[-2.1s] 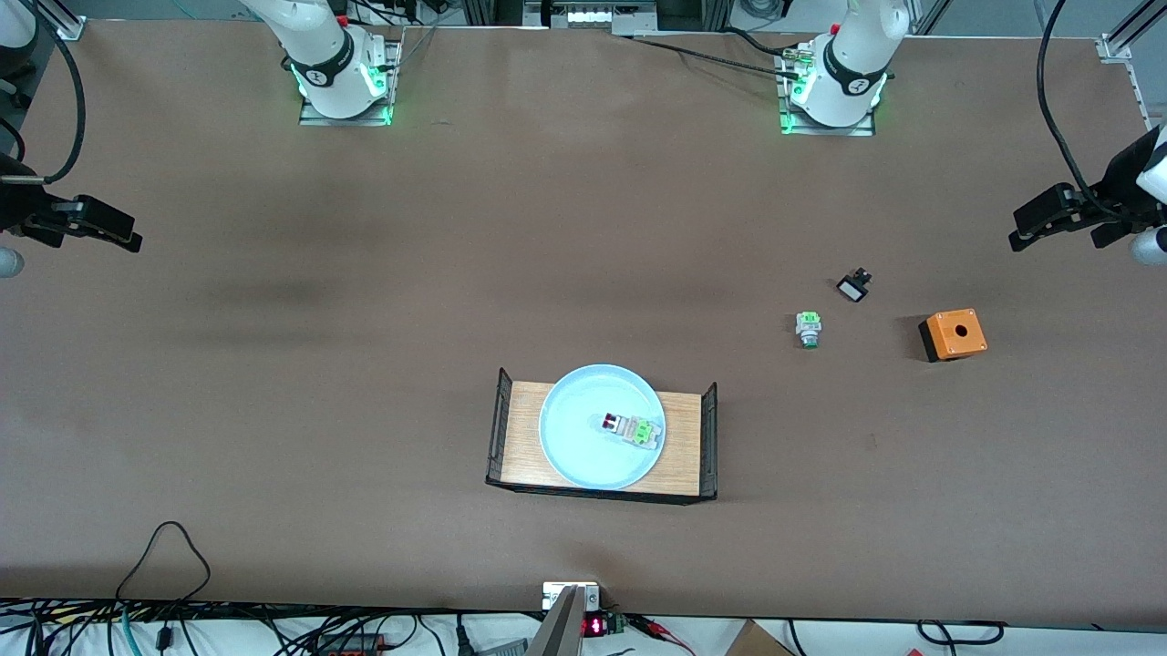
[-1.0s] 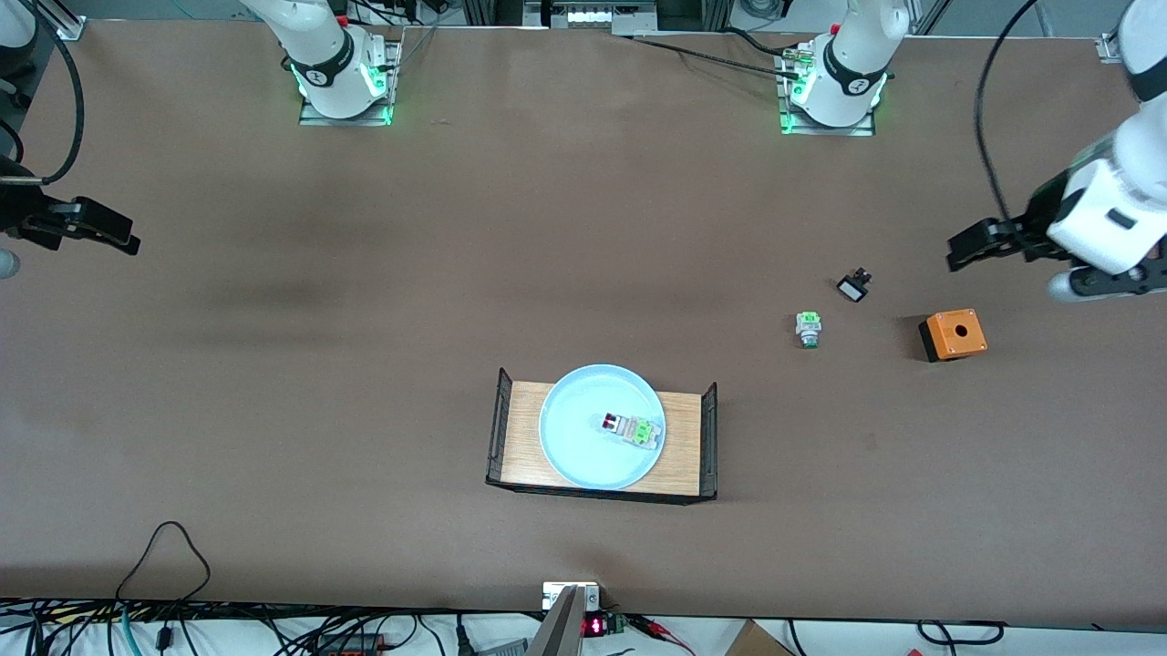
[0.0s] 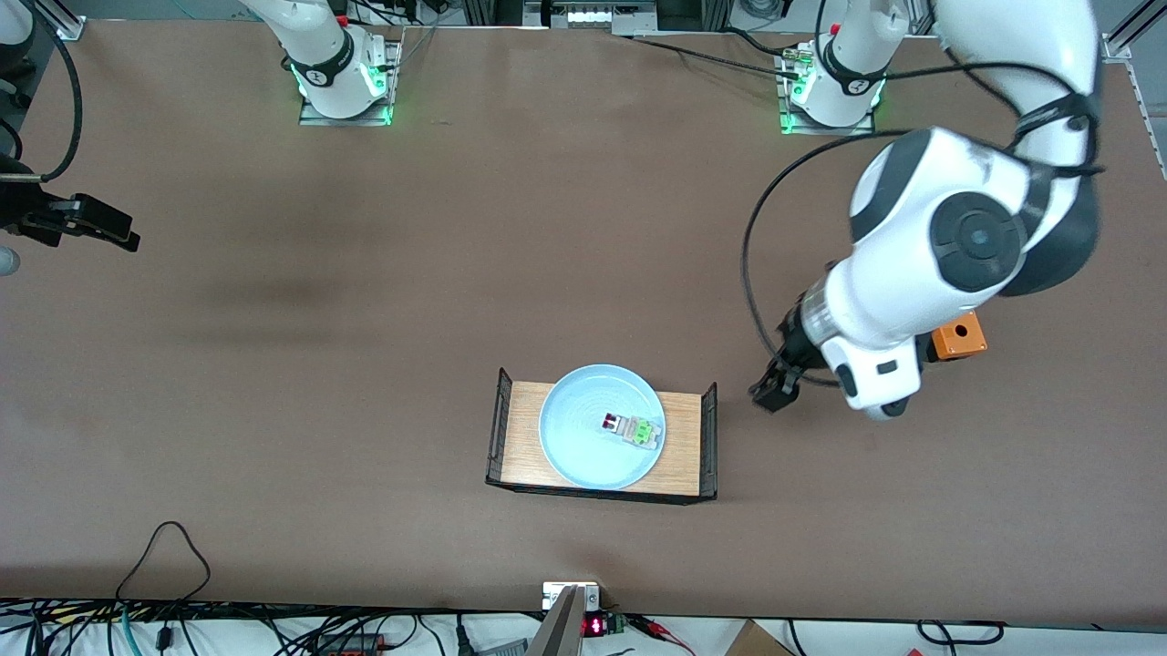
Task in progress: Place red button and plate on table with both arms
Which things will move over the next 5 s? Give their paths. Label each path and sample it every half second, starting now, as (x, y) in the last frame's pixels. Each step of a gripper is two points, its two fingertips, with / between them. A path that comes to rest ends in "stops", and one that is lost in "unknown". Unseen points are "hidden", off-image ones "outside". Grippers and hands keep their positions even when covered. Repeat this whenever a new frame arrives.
red push button with white-green body: (631, 428) (631, 428) (631, 428) (631, 428) (631, 428) (631, 428) (670, 428) (732, 429) (825, 428) (890, 420) (924, 413)
robot's left gripper: (756, 390)/(783, 333) (652, 425)/(673, 371) (616, 431)/(639, 382) (620, 448)/(640, 400) (621, 450)/(641, 404) (621, 440)/(632, 418) (644, 438)/(655, 414) (720, 439)/(735, 415) (811, 435)/(831, 415) (881, 422)/(904, 411) (911, 412)/(933, 408)
robot's right gripper: (61, 240)/(133, 244) (60, 240)/(132, 245) (60, 241)/(132, 246) (59, 242)/(132, 246) (62, 250)/(134, 255) (64, 252)/(135, 256) (87, 254)/(159, 256) (207, 247)/(277, 240) (302, 220)/(361, 239) (328, 218)/(384, 240) (424, 245)/(475, 272)

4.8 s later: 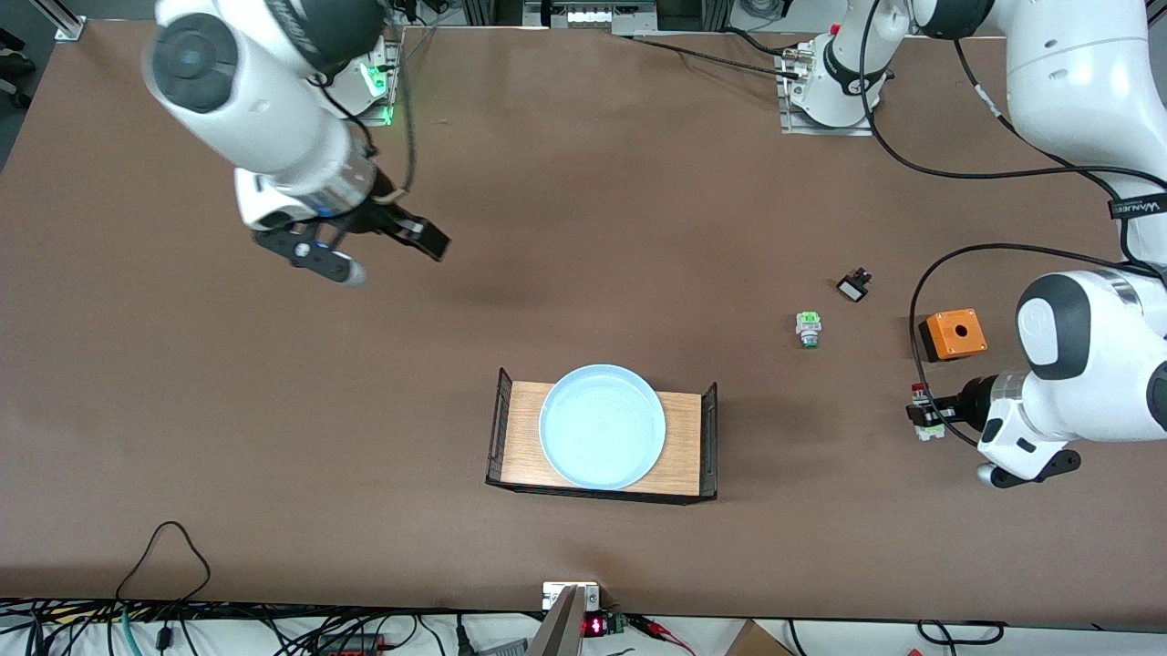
light blue plate: (602, 426) (602, 426) (602, 426) (602, 426) (602, 426) (602, 426) (602, 426) (598, 423) (600, 416) (594, 414) (567, 420)
robot's left gripper: (910, 412)/(934, 407) (910, 415)/(930, 413) (894, 418)/(914, 417) (893, 419)/(916, 419) (901, 427)/(946, 429) (945, 420)/(993, 421) (970, 403)/(1022, 401) (996, 358)/(1059, 355) (1020, 303)/(1091, 304) (1021, 255)/(1099, 255) (1023, 242)/(1102, 242)
robot's right gripper: (385, 230)/(439, 255) (478, 270)/(520, 305) (515, 312)/(545, 354) (539, 338)/(564, 380) (547, 355)/(569, 395) (555, 367)/(567, 390) (559, 369)/(568, 385) (565, 373)/(568, 379) (574, 370)/(574, 371) (555, 358)/(556, 359) (535, 362)/(536, 363)

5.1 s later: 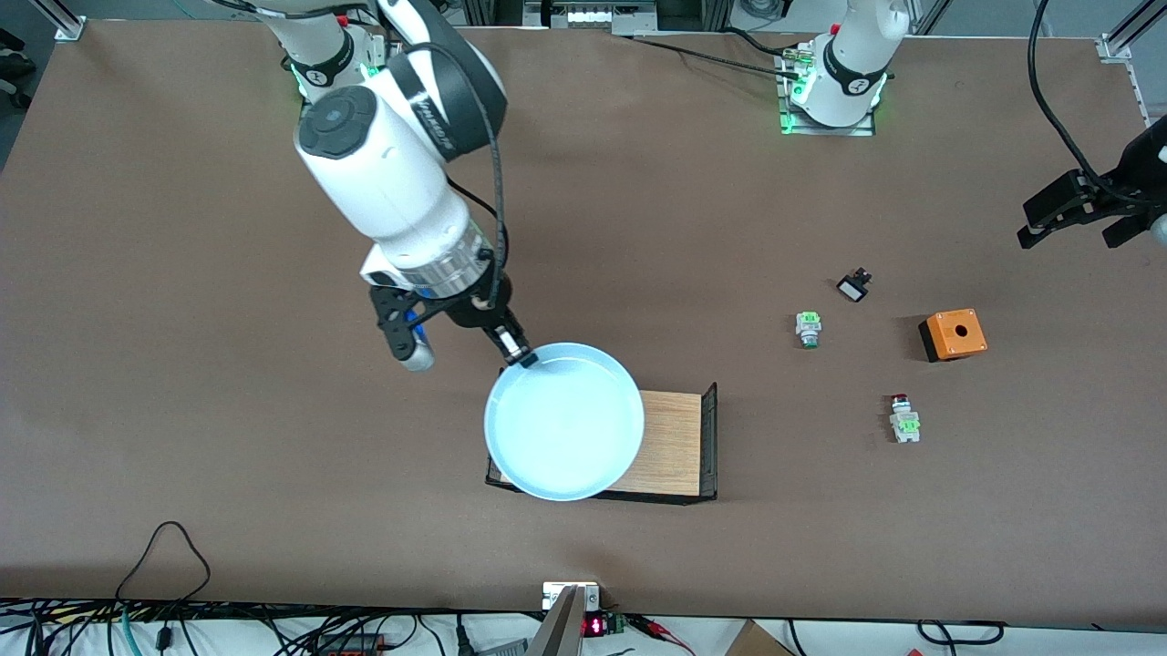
light blue plate: (563, 421) (453, 372) (353, 327) (302, 303) (298, 298) (308, 302) (306, 299) (316, 304) stops
robot's right gripper: (528, 360)/(528, 361) (400, 316)/(401, 317) (282, 300)/(283, 301) (238, 277)/(239, 277) (238, 290)/(239, 290) (255, 294)/(256, 294) (256, 291)/(256, 291) (257, 293)/(268, 294) (218, 295)/(262, 299) (185, 291)/(238, 297) (130, 275)/(194, 285)

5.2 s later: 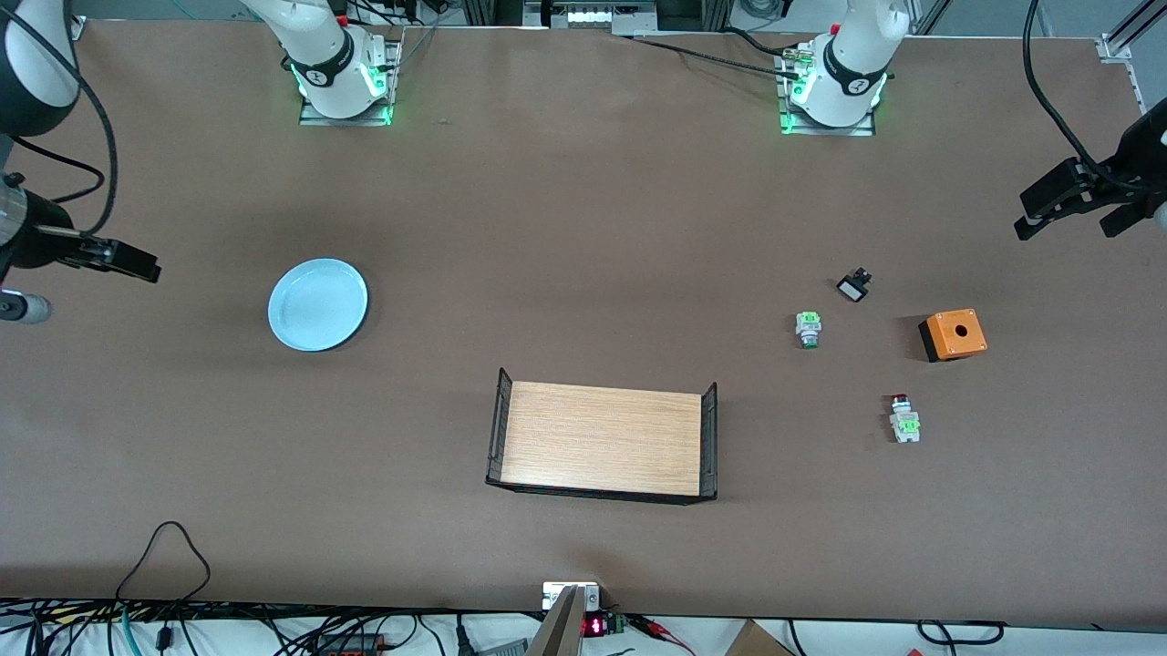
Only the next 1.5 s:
robot's right gripper: (85, 262)/(155, 275) (71, 261)/(143, 271) (71, 250)/(142, 257) (63, 252)/(134, 258)

